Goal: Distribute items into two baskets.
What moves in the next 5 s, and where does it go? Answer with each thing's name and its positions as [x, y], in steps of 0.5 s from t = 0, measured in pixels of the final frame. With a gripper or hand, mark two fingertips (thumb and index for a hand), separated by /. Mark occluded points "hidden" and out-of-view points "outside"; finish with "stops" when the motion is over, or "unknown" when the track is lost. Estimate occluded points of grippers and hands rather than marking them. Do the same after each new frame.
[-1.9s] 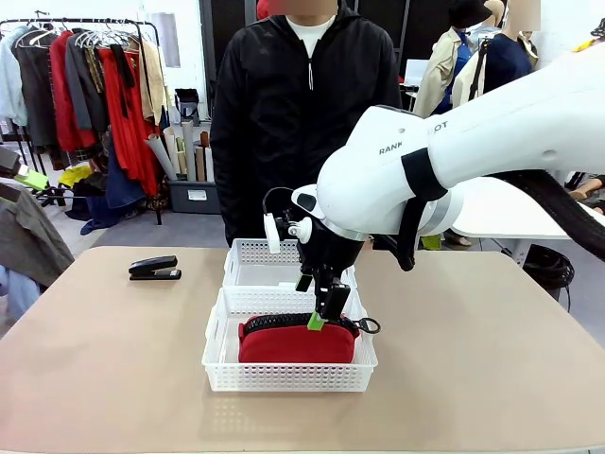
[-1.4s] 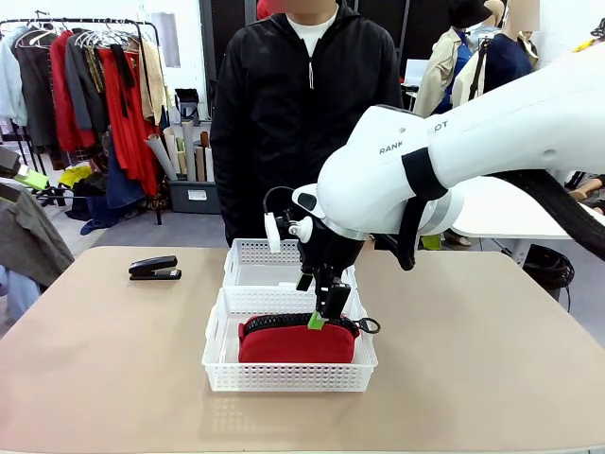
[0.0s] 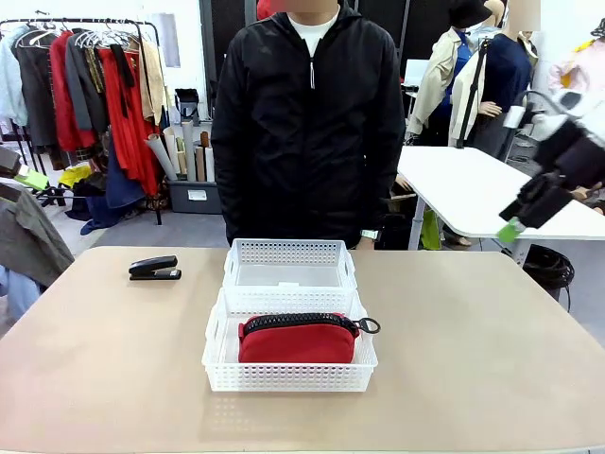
hand on the left: outside outside [221, 184]/[204, 185] [199, 216]/[167, 232] [199, 225]/[166, 243] [200, 225]/[166, 243] [199, 225]/[166, 244] [202, 225]/[169, 243] [207, 223]/[173, 240] stops
robot's left gripper: [43, 184]/[19, 195] [43, 184]/[19, 195] [43, 184]/[19, 195] [43, 184]/[19, 195] [43, 184]/[19, 195] [43, 184]/[19, 195] [43, 184]/[19, 195] [45, 186]/[20, 196] [85, 198]/[60, 205] [112, 194]/[90, 196] [142, 198]/[125, 195]
robot's right gripper: [507, 220]/[503, 239] [571, 231]/[556, 236] [585, 228]/[569, 225] stops

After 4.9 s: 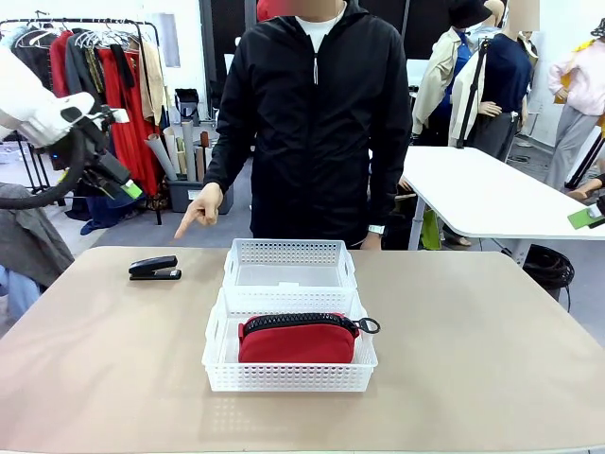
robot's left gripper: [138, 196]/[119, 195] [149, 206]/[136, 199] [154, 227]/[148, 216] [148, 248]/[147, 233] [148, 262]/[150, 242] [144, 266]/[148, 247] [144, 266]/[150, 246] [148, 267]/[157, 245] [148, 273]/[159, 251] [147, 277]/[159, 256] [146, 278]/[158, 259]

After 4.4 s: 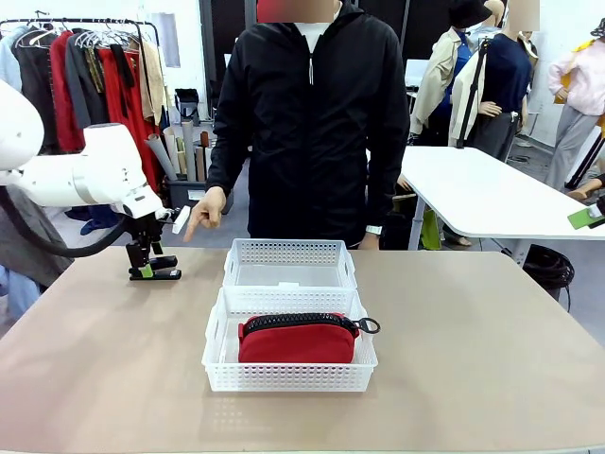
black stapler: [155, 269] [155, 269] [155, 269] [155, 269] [155, 269] [140, 251] [122, 230] [108, 214] [100, 214] stops
hand on the left: [214, 225]/[185, 241] outside outside outside outside outside outside outside outside outside [289, 223]/[282, 236]
robot's left gripper: [148, 276]/[159, 255] [146, 278]/[158, 258] [148, 279]/[158, 263] [150, 276]/[155, 269] [150, 277]/[155, 270] [148, 272]/[151, 266] [125, 240]/[127, 233] [104, 219]/[103, 212] [98, 225]/[98, 217] stops

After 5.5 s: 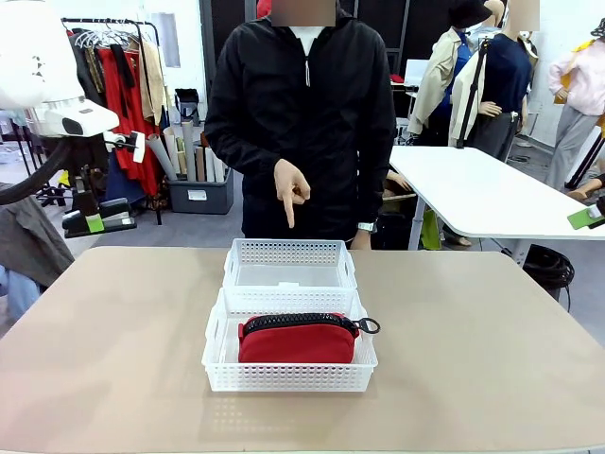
black stapler: [99, 219] [99, 219] [102, 219] [111, 217] [135, 215] [161, 214] [181, 217] [202, 221] [227, 228] [248, 226] [264, 228]
robot's left gripper: [97, 228]/[97, 221] [97, 228]/[97, 221] [100, 229]/[100, 222] [110, 227]/[110, 219] [132, 228]/[133, 221] [159, 222]/[162, 215] [183, 220]/[187, 214] [199, 230]/[203, 224] [225, 234]/[229, 229] [248, 230]/[251, 225] [264, 234]/[267, 229]

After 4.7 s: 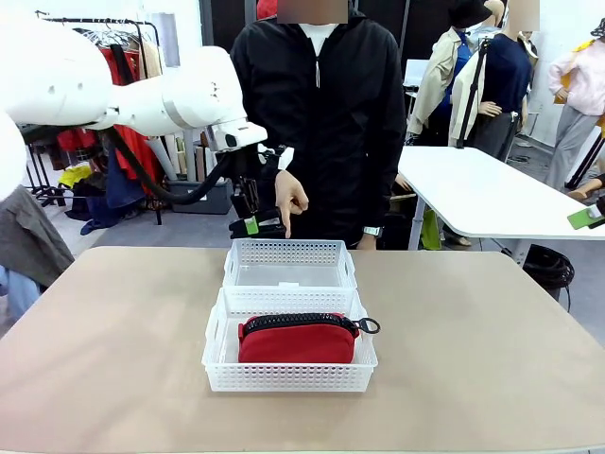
black stapler: [257, 225] [269, 230] [282, 236] [286, 250] [289, 264] [290, 275] [290, 282] [289, 286] stops
robot's left gripper: [255, 231]/[258, 226] [270, 236]/[273, 231] [279, 242]/[281, 237] [286, 257]/[288, 251] [289, 271]/[290, 265] [289, 281]/[290, 276] [290, 289]/[290, 283] [290, 288]/[290, 282] [279, 270]/[280, 259] [261, 254]/[262, 240] [265, 256]/[266, 243]

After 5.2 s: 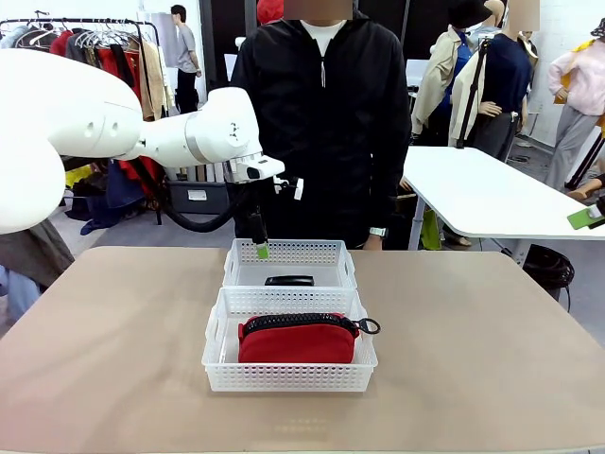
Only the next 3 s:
robot's left gripper: [265, 256]/[266, 243] [264, 255]/[265, 242] [226, 216]/[217, 208] [174, 196]/[155, 189] [105, 202]/[91, 194] [60, 221]/[54, 213] [73, 196]/[66, 190]

